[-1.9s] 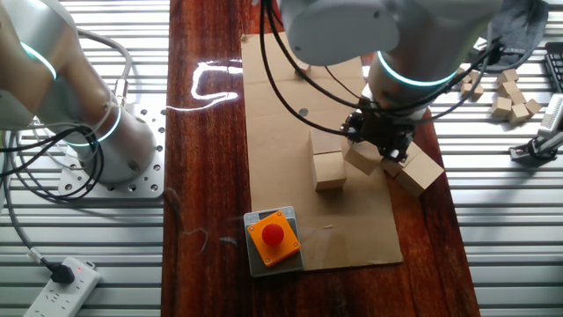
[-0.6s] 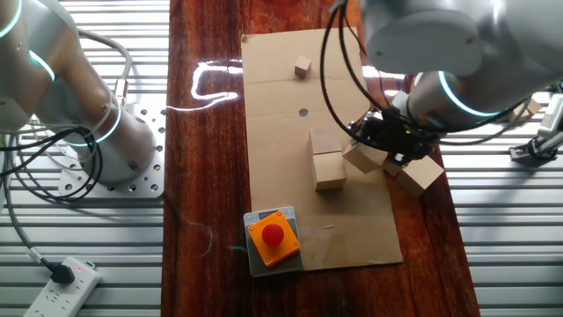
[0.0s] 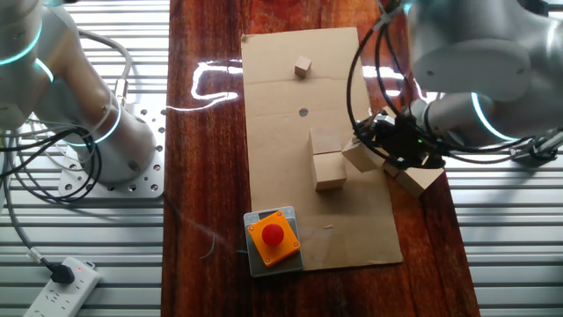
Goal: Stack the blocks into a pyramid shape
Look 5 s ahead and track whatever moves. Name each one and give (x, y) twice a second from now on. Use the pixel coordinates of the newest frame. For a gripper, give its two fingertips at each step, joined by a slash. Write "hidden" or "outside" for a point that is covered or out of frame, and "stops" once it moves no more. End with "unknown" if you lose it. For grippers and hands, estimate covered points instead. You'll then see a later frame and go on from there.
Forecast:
large wooden cube: (363, 152) (362, 152) (357, 145) (333, 118) (320, 98) (319, 93) (318, 92) (317, 94) (318, 95) (318, 100) (319, 104)
gripper: (357, 142)/(380, 160) (355, 142)/(377, 160) (354, 136)/(376, 155) (326, 102)/(349, 122) (312, 83)/(335, 103) (310, 78)/(334, 97) (309, 82)/(332, 101) (307, 82)/(332, 98) (306, 86)/(334, 94) (304, 97)/(333, 95) (304, 102)/(332, 98)

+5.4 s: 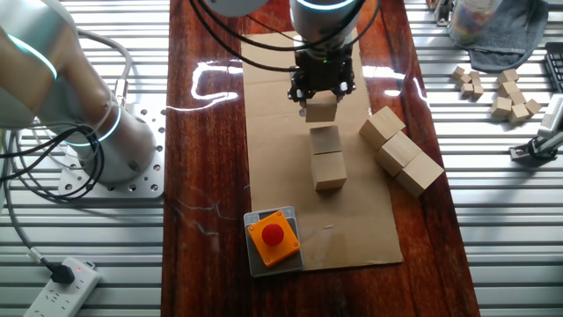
large wooden cube: (321, 106) (321, 106) (323, 108) (325, 113) (323, 117) stops
gripper: (306, 103)/(335, 99) (307, 104)/(335, 101) (308, 106)/(336, 102) (311, 110)/(339, 106) (309, 117)/(336, 112) (308, 116)/(335, 111) (309, 118)/(336, 113) (308, 118)/(335, 113) (309, 120)/(335, 116) stops

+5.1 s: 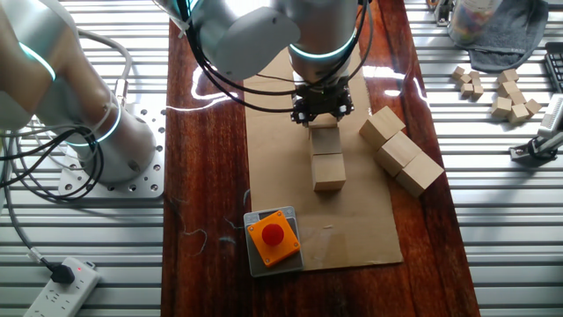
gripper: (309, 123)/(335, 118) (309, 123)/(335, 118) (309, 124)/(335, 119) (309, 124)/(336, 119) (306, 125)/(338, 118) (305, 125)/(340, 117) (303, 122)/(339, 115) (298, 116)/(343, 111) (315, 114)/(351, 116) (346, 136)/(380, 144) (357, 152)/(404, 173)

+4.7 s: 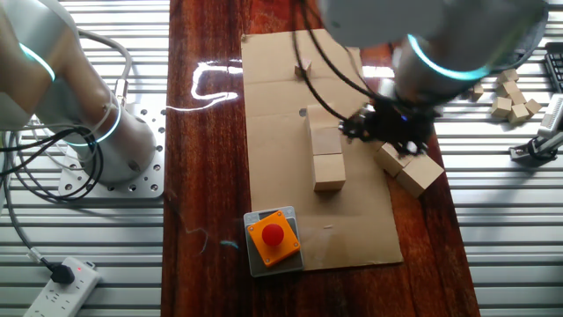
gripper: (355, 144)/(393, 156) (362, 159)/(404, 180) (365, 159)/(398, 177) (373, 154)/(389, 160) (380, 145)/(380, 145) (375, 127)/(375, 127) (373, 122)/(373, 122) (373, 122)/(373, 122) (395, 143)/(396, 143) (410, 148)/(422, 147) (400, 157)/(439, 143)

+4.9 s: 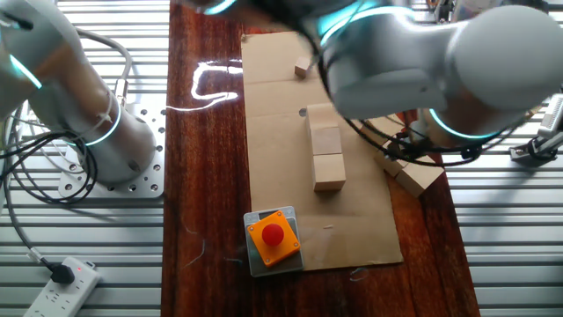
gripper: (400, 157)/(439, 143) (402, 167)/(439, 146) (405, 173)/(437, 153) (404, 178)/(435, 157) (403, 182)/(432, 160) (401, 183)/(430, 162) (400, 184)/(430, 163) (403, 179)/(428, 166) (404, 179)/(430, 166) (407, 174)/(434, 165) (400, 164)/(431, 162)

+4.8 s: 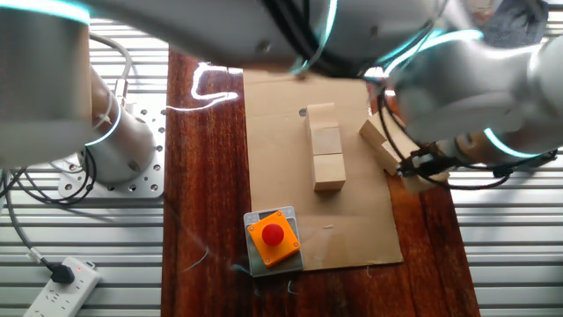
large wooden cube: (424, 172) (406, 163) (391, 171) (368, 172) (353, 166) (346, 159) stops
gripper: (407, 171)/(436, 165) (391, 158)/(422, 158) (373, 166)/(405, 169) (350, 164)/(382, 170) (336, 158)/(367, 165) (332, 149)/(363, 155) (327, 146)/(358, 149) stops

